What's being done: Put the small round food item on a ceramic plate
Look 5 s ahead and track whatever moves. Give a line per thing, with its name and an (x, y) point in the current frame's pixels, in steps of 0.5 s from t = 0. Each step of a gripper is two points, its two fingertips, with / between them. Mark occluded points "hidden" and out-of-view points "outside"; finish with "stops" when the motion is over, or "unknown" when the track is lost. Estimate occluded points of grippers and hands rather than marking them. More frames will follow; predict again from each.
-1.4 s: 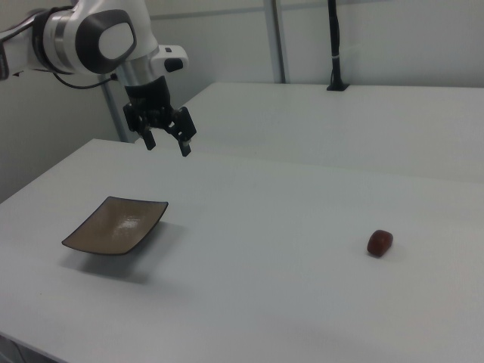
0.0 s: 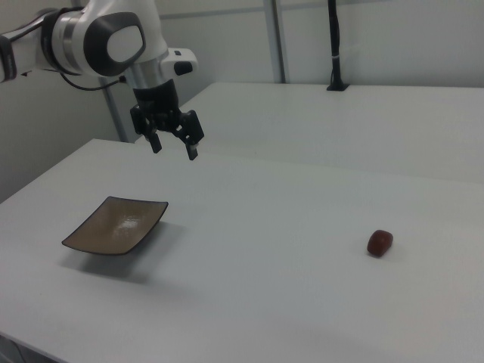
small reddish-brown food item: (380, 243) (380, 243) (380, 243) (380, 243) (380, 243) (380, 243) (379, 243) (377, 240) (372, 225) (321, 191) (258, 167)
gripper: (193, 158)/(160, 152) (229, 160)/(197, 152) (292, 163)/(261, 151) (343, 175)/(313, 161) (371, 207)/(342, 192) (388, 233)/(357, 223) (395, 242)/(364, 233) (385, 244)/(377, 242) (381, 233)/(377, 233) (340, 185)/(336, 184) (257, 159)/(253, 159)

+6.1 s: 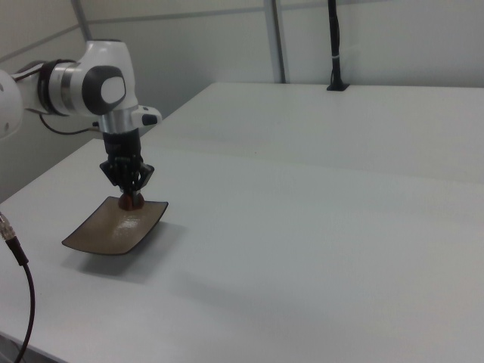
small reddish-brown food item: (131, 201) (127, 208) (123, 215) (121, 222) (122, 225) (124, 228) stops
gripper: (135, 204)/(131, 203) (126, 217)/(122, 216) (121, 220)/(117, 219) (126, 223)/(117, 221) (134, 223)/(107, 217) (135, 211)/(108, 205) (133, 174)/(105, 168) (158, 156)/(130, 148) (181, 152)/(148, 148) stops

